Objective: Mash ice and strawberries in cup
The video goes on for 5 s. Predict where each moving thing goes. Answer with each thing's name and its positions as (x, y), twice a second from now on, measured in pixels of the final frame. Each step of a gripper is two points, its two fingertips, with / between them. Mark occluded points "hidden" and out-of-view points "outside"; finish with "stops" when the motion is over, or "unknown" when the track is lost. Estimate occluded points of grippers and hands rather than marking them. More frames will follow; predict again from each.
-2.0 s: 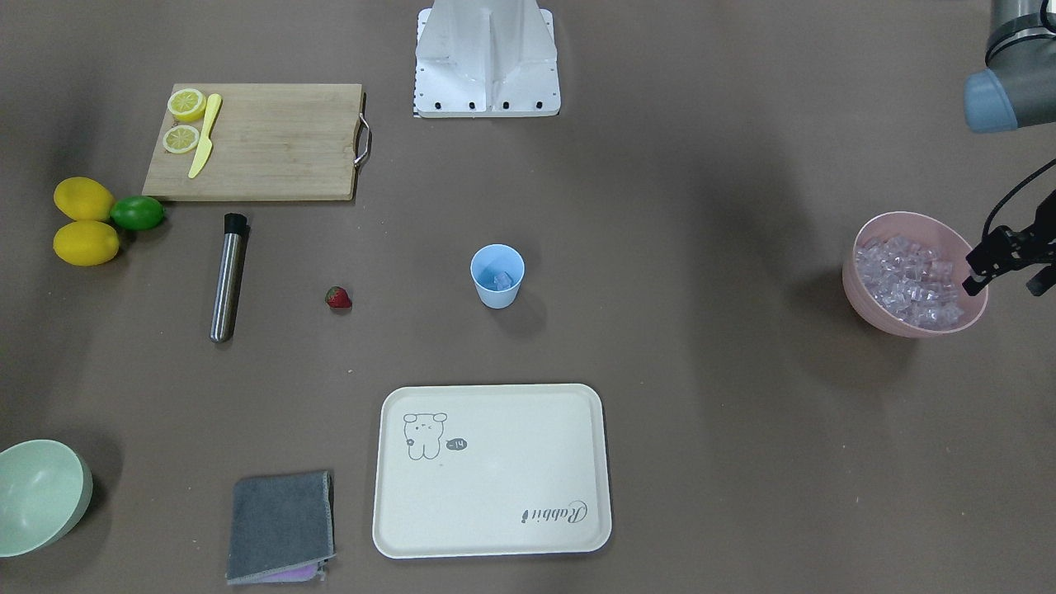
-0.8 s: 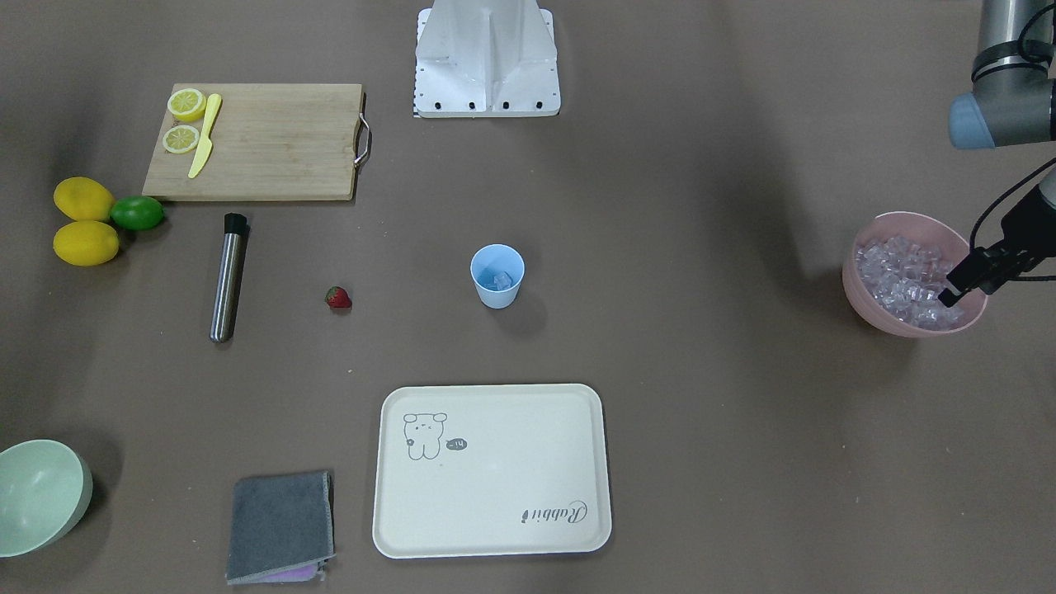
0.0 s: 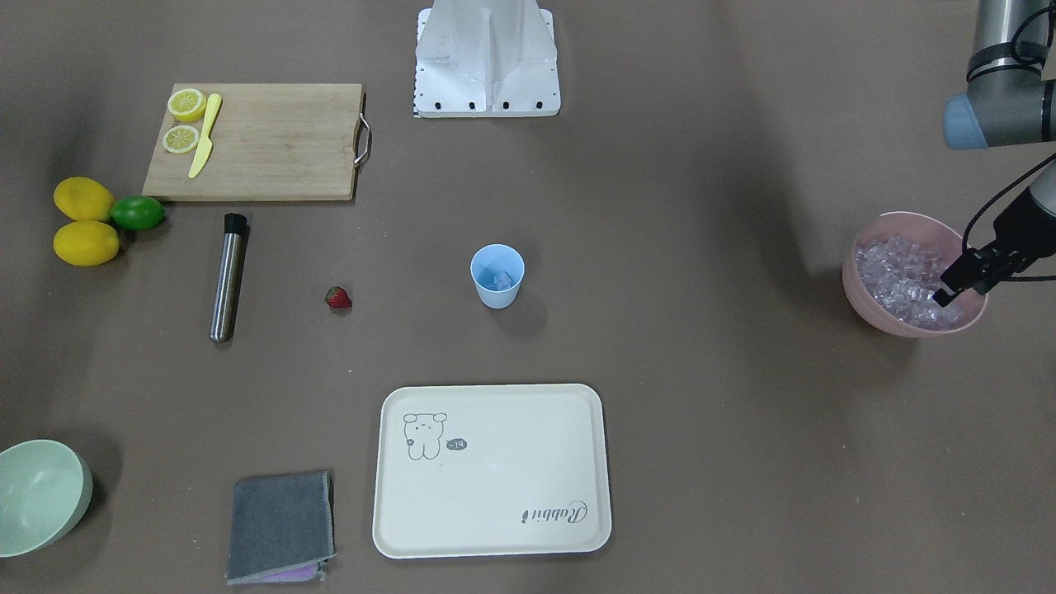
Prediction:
robot's left gripper: (976, 292)/(939, 302) (976, 294)/(940, 303) (972, 298)/(936, 307) (961, 298)/(925, 307) (954, 300)/(923, 306) (954, 301)/(924, 306) (952, 302)/(926, 307) (943, 304)/(935, 306) (945, 303)/(931, 305) (951, 300)/(922, 301) (949, 296)/(918, 295)

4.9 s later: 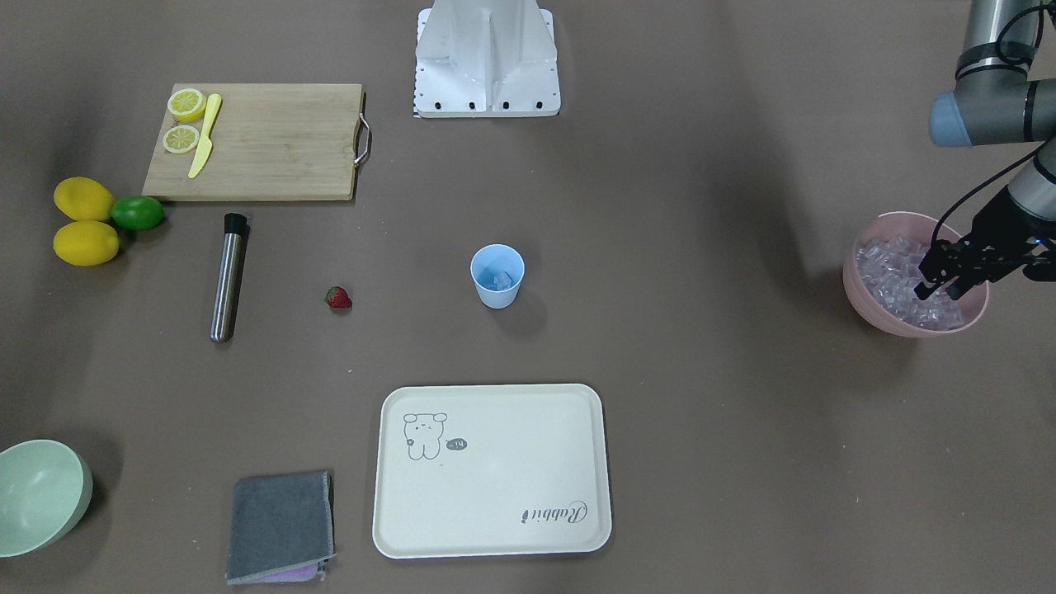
robot's left gripper: (950, 296)/(919, 296) (944, 296)/(918, 295) (941, 296)/(920, 296) (941, 296)/(920, 296) (938, 296)/(921, 296) (929, 294)/(929, 294) (938, 295)/(921, 294) (939, 295)/(914, 294) (936, 294)/(914, 294) (930, 294)/(919, 294) (924, 292)/(923, 292)

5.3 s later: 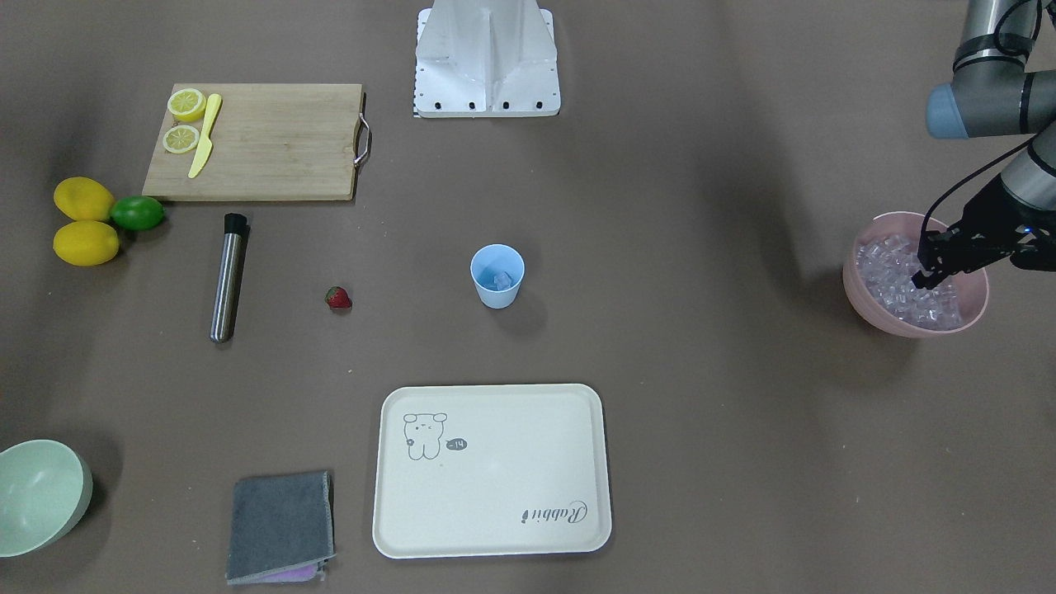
clear ice cube: (898, 248) (898, 248) (898, 248) (898, 248) (898, 247) (898, 247) (898, 246) (898, 246) (899, 247) (903, 249) (819, 264)
robot's left gripper: (923, 285)/(918, 285) (945, 255)/(915, 251) (931, 251)/(894, 244) (919, 250)/(883, 242) (919, 248)/(883, 239) (913, 247)/(882, 240) (909, 247)/(884, 241) (903, 246)/(888, 243) (902, 243)/(887, 240) (907, 253)/(892, 248) (878, 291)/(861, 287)

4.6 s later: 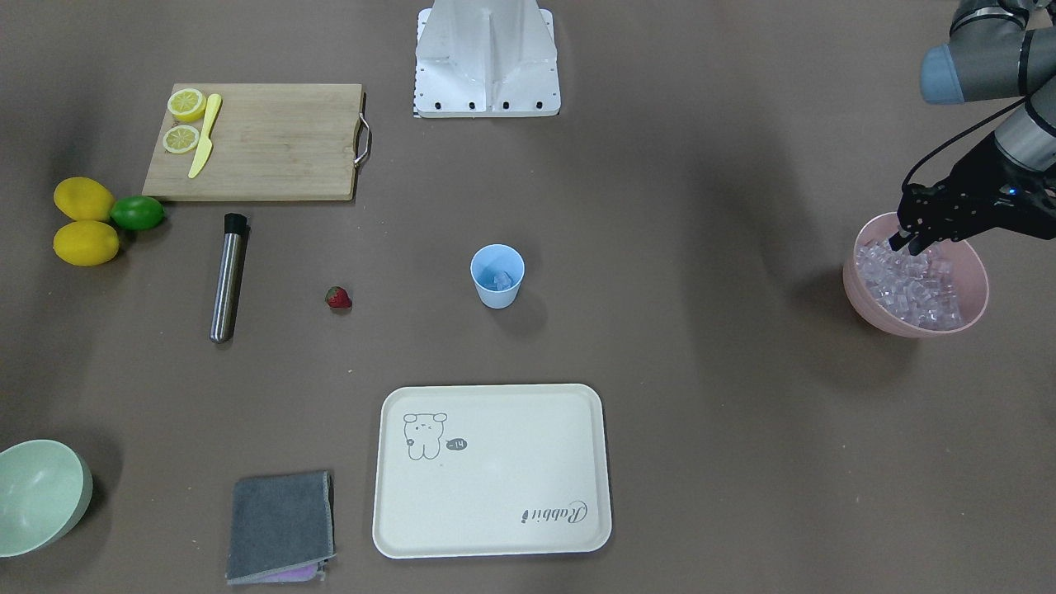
clear ice cube: (904, 249) (793, 268) (681, 287) (586, 275) (511, 263) (503, 277) stops
robot's left gripper: (904, 260)/(887, 255) (855, 299)/(837, 296) (695, 299)/(676, 299) (571, 277)/(553, 279) (517, 260)/(499, 262) (520, 253)/(492, 256) (551, 232)/(490, 236) (676, 216)/(609, 214) (878, 241)/(801, 233) outside/(1023, 207) outside

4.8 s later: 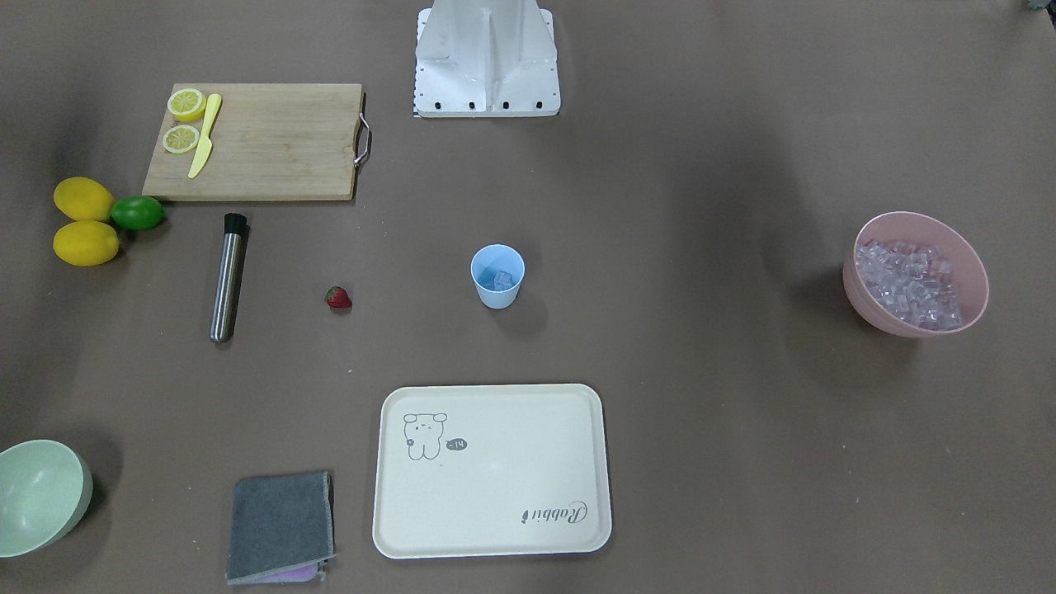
red strawberry: (338, 299) (338, 299) (338, 299) (338, 299) (338, 299) (338, 299) (345, 298) (354, 298) (368, 295) (423, 279) (477, 263)
robot's right gripper: outside (0, 223)/outside (200, 252)/(126, 262) (311, 266)/(245, 278) (357, 276)/(296, 285) (371, 293)/(313, 302) (365, 297)/(318, 303) (357, 298)/(328, 302) (383, 296)/(362, 300) (456, 279)/(434, 286) (515, 255)/(493, 264)

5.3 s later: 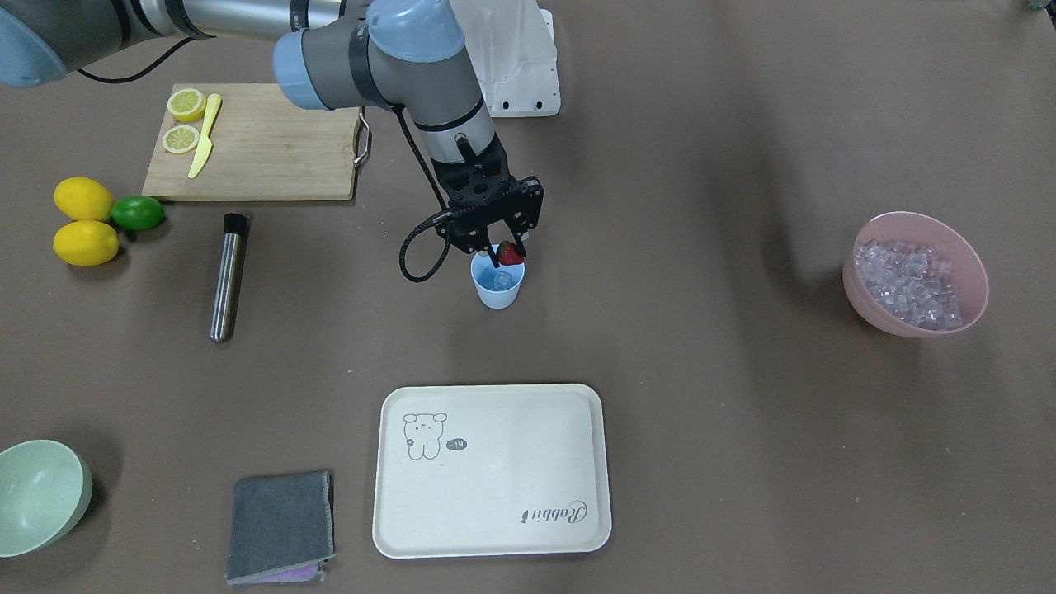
red strawberry: (510, 254) (493, 272) (488, 280) stops
robot's right gripper: (522, 254)/(500, 263) (510, 266)/(486, 274) (510, 249)/(449, 264) (456, 255)/(391, 266) (354, 265)/(285, 273) (275, 278)/(205, 282) (255, 294)/(189, 295) (248, 294)/(185, 292) (252, 304)/(191, 303) (261, 299)/(208, 299) (261, 296)/(217, 296)

